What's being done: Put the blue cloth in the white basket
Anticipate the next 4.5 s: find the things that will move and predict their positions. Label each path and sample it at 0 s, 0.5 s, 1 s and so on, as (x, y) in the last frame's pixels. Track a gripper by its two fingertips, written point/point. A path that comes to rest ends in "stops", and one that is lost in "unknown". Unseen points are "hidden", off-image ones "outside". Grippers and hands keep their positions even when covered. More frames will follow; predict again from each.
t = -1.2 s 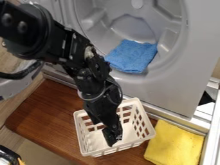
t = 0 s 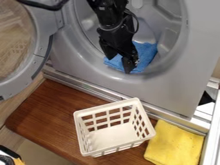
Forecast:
blue cloth: (132, 56) (132, 57) (132, 58) (132, 59) (128, 56) (127, 73) (124, 106) (115, 130) (115, 133) (116, 133)
black robot gripper: (109, 59)/(127, 73) (114, 62)/(128, 73) (120, 65)/(130, 72) (124, 66)/(130, 71) (119, 64)/(124, 68) (116, 82)/(121, 86) (113, 118)/(117, 121) (105, 142)/(110, 146) (105, 144)/(110, 148) (103, 132)/(115, 145)

